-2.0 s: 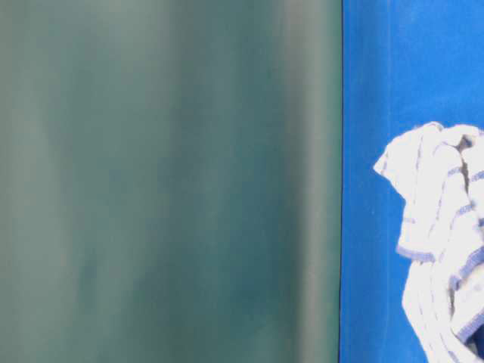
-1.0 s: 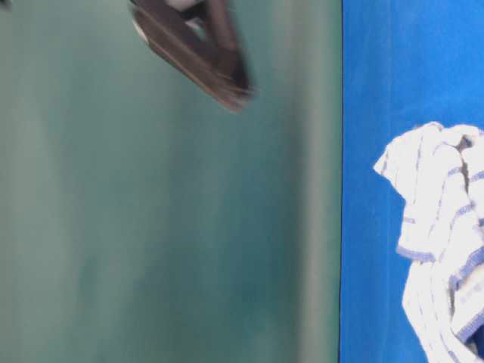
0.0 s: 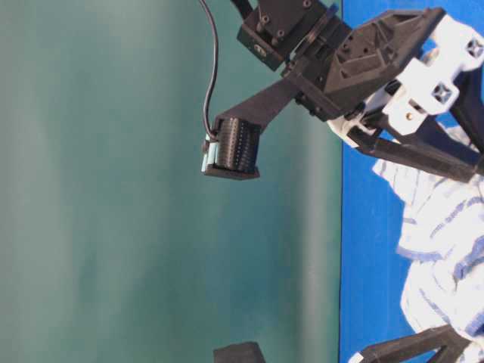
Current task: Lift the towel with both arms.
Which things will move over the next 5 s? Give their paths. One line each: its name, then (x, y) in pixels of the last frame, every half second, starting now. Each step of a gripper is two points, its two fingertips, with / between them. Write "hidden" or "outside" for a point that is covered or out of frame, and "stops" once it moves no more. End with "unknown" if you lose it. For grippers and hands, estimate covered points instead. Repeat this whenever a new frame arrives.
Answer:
white towel with blue stripes: (446, 238) (444, 233) (317, 218) (142, 199) (77, 187) (150, 192) (379, 181) (442, 178) stops
left gripper: (465, 337)/(482, 361) (474, 324)/(480, 328) (269, 314)/(274, 318) (127, 306)/(132, 310) outside outside (100, 257)/(106, 263) (267, 256)/(295, 273) (410, 267)/(451, 287) (455, 272)/(474, 294) (481, 276)/(482, 285)
right gripper: (470, 176)/(482, 168) (474, 177)/(480, 172) (265, 160)/(270, 155) (130, 142)/(135, 138) outside outside (64, 115)/(73, 111) (226, 107)/(240, 99) (381, 123)/(401, 113) (453, 139)/(459, 130) (482, 150)/(482, 144)

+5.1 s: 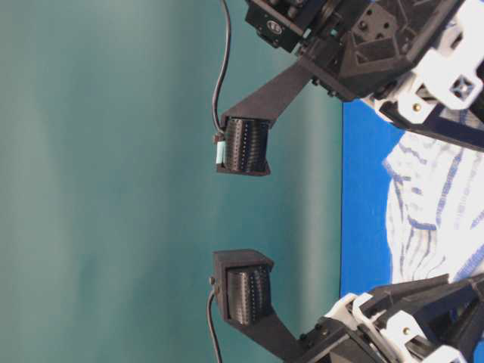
white towel with blue stripes: (442, 178) (408, 174) (237, 189) (117, 155) (108, 163) (229, 164) (350, 165) (442, 166) stops
left gripper: (482, 277)/(482, 281) (381, 278)/(386, 283) (79, 257)/(84, 262) outside outside outside outside (272, 261)/(298, 282) (417, 272)/(460, 292) (462, 272)/(482, 292) (451, 270)/(464, 283)
right gripper: (482, 151)/(482, 147) (391, 144)/(396, 140) (83, 123)/(88, 118) outside outside outside outside (262, 131)/(270, 125) (416, 171)/(422, 164) (478, 179)/(482, 177) (471, 181)/(478, 177)

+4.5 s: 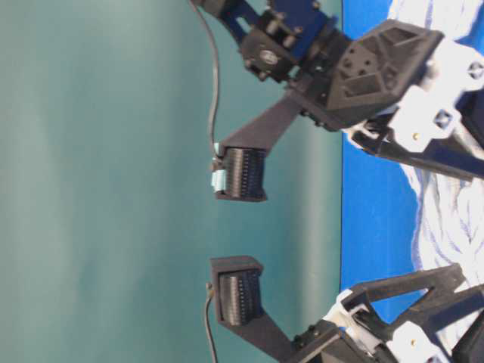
white towel with blue stripes: (442, 166) (442, 165) (391, 162) (219, 154) (85, 143) (42, 130) (130, 142) (402, 164) (430, 166) stops
left gripper: (463, 272)/(482, 293) (451, 270)/(463, 282) (442, 268)/(448, 275) outside outside outside outside (26, 217)/(32, 222) (198, 210)/(223, 211) (390, 201)/(435, 200) (424, 204)/(454, 205)
right gripper: (476, 178)/(482, 178) (470, 181)/(477, 177) (466, 182)/(473, 177) outside outside outside outside (18, 126)/(34, 119) (207, 99)/(229, 93) (417, 69)/(446, 64) (452, 69)/(473, 64)

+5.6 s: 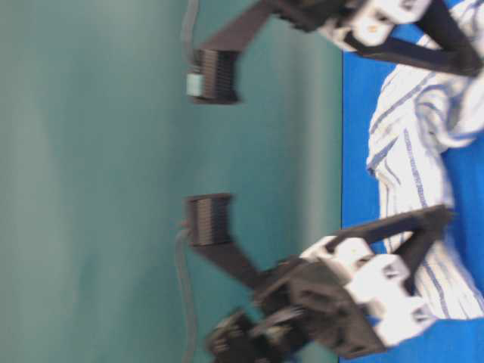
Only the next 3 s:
white towel with blue stripes: (427, 159) (331, 164) (196, 179) (124, 192) (100, 201) (355, 184) (436, 189)
left gripper: (446, 210)/(451, 215) (233, 234)/(237, 239) outside outside outside outside outside
right gripper: (475, 74)/(481, 69) (253, 88)/(258, 83) outside outside outside outside outside

